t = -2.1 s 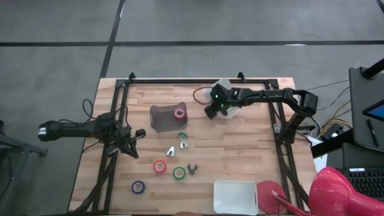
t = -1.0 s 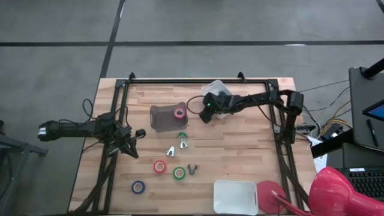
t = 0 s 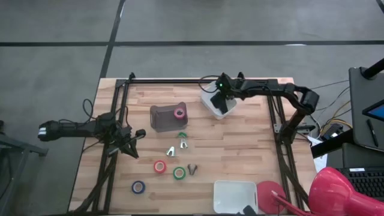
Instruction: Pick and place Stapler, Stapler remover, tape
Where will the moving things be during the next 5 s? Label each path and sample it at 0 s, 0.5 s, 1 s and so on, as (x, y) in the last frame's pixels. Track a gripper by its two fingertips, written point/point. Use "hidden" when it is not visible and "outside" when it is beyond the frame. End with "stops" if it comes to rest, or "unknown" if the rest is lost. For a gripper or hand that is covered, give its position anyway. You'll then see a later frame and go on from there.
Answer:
black stapler: (219, 105) (220, 105) (220, 105) (219, 105) (218, 104) (218, 106) (219, 107) (224, 112) (226, 111) (226, 110) hidden
robot's right gripper: (218, 96)/(222, 93) (219, 95)/(221, 93) (222, 93)/(226, 89) (224, 93)/(225, 92) (222, 87)/(222, 87) (218, 84)/(218, 84) (217, 89)/(217, 89) (222, 94)/(222, 94) (223, 92)/(223, 92) (221, 91)/(221, 91) (218, 90)/(220, 84)

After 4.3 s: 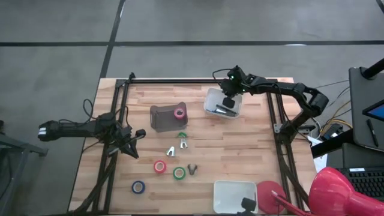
robot's right gripper: (222, 93)/(222, 93) (220, 92)/(221, 87) (216, 96)/(218, 90) (210, 115)/(212, 109) (195, 132)/(195, 125) (197, 143)/(197, 137) (210, 165)/(209, 159) (208, 167)/(208, 161) (204, 157)/(204, 151) (207, 149)/(208, 143) (222, 141)/(224, 134)

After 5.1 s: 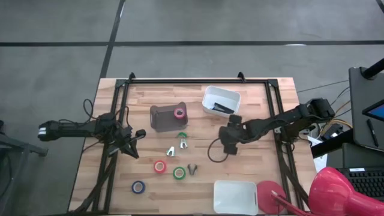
robot's right gripper: (224, 137)/(225, 131) (231, 119)/(233, 114) (230, 111)/(231, 107) (223, 119)/(224, 115) (206, 133)/(206, 129) (190, 137)/(193, 130) (184, 136)/(187, 129) (183, 137)/(186, 131) (183, 138)/(186, 132) (185, 136)/(187, 133) (185, 135)/(186, 134)

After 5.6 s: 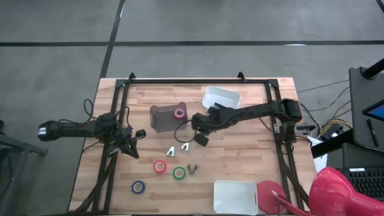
robot's right gripper: (201, 128)/(202, 127) (222, 104)/(223, 103) (227, 102)/(229, 100) (211, 115)/(215, 109) (201, 152)/(199, 145) (199, 170)/(195, 164) (196, 170)/(193, 167) (194, 168)/(194, 168) (192, 165)/(192, 164) (202, 164)/(202, 164) (228, 194)/(228, 194)

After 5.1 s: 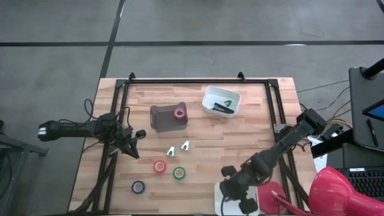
robot's left gripper: (138, 157)/(137, 158) (138, 157)/(137, 158) (138, 157)/(137, 158) (138, 157)/(137, 158) (138, 158)/(137, 158) (138, 158)/(137, 158) (138, 158)/(137, 158) (138, 158)/(137, 158) (138, 158)/(137, 158) (138, 158)/(137, 158) (149, 143)/(149, 144)
robot's right gripper: (231, 199)/(231, 199) (231, 199)/(231, 199) (230, 197)/(229, 194) (217, 176)/(217, 175) (208, 150)/(208, 150) (230, 134)/(230, 134) (243, 129)/(243, 128) (247, 128)/(247, 128) (242, 132)/(242, 132) stops

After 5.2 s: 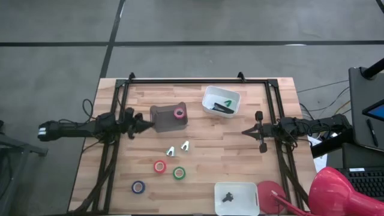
red tape roll: (160, 167) (160, 167) (160, 167) (160, 167) (160, 167) (160, 167) (159, 166) (160, 161) (166, 141) (173, 116) (177, 109)
robot's left gripper: (154, 125)/(154, 125) (153, 116)/(153, 117) (156, 128)/(156, 128) (159, 145)/(160, 147) (157, 157)/(159, 163) (157, 158)/(160, 164) (158, 159)/(160, 163) (162, 157)/(162, 159) (166, 134)/(167, 136) (171, 108)/(172, 109) (172, 103)/(174, 104)

